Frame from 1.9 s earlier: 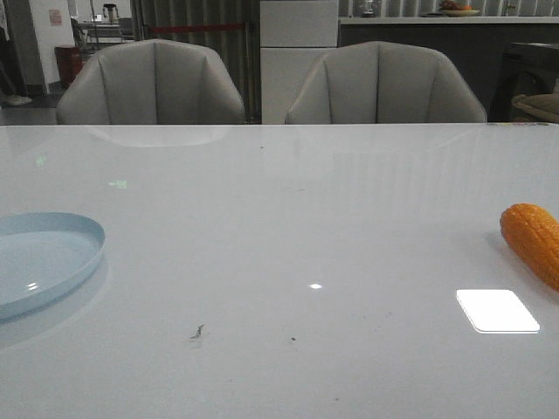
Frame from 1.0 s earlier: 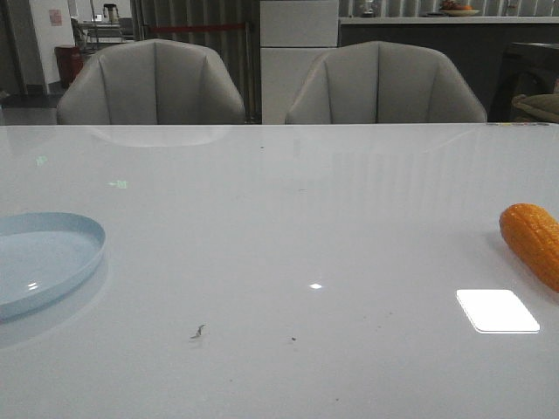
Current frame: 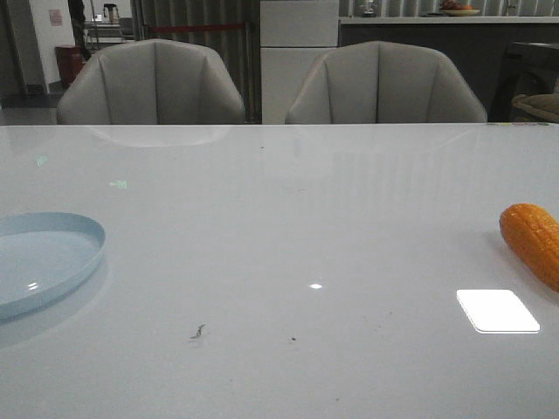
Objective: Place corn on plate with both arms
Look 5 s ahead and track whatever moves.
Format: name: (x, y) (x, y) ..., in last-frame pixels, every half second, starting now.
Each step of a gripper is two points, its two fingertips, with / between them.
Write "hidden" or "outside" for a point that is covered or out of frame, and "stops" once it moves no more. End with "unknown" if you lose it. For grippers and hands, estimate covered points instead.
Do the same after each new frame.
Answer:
light blue plate: (2, 265) (2, 265) (2, 265) (2, 265) (2, 265) (2, 265) (2, 265) (66, 243) (155, 212) (245, 182) (260, 218)
robot's left gripper: outside outside outside outside outside outside outside outside outside (160, 173)/(171, 171) (209, 262)/(219, 261)

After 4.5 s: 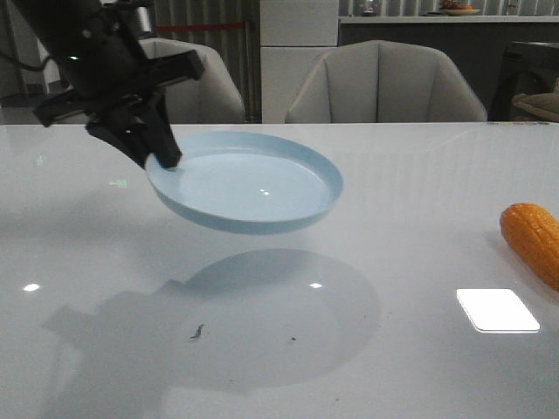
light blue plate: (245, 182) (260, 218) (276, 254) (286, 277) stops
orange corn cob: (543, 248) (543, 248) (543, 248) (543, 248) (543, 248) (543, 248) (543, 248) (543, 248) (543, 248) (520, 198) (393, 177)
robot's left gripper: (160, 173)/(171, 171) (209, 262)/(219, 261) (198, 226)/(234, 226) (208, 121)/(243, 123) outside outside outside stops
robot's right gripper: outside outside outside outside outside outside outside (540, 205)/outside (529, 248)/outside (520, 217)/outside (364, 138)/(395, 132)

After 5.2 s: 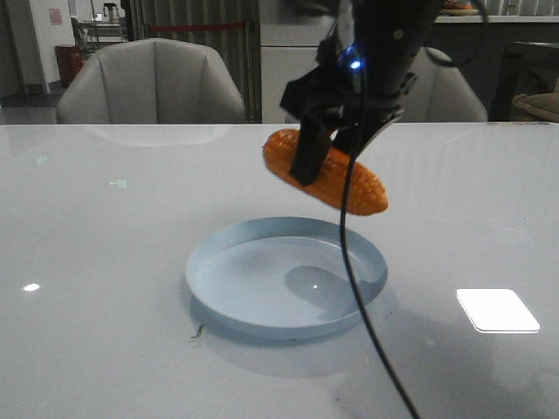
orange corn cob: (324, 172) (306, 228) (295, 260) stops
robot's right gripper: (301, 184)/(332, 173) (274, 275)/(304, 258) (254, 211)/(289, 197) (296, 55)/(337, 58) outside outside outside stops

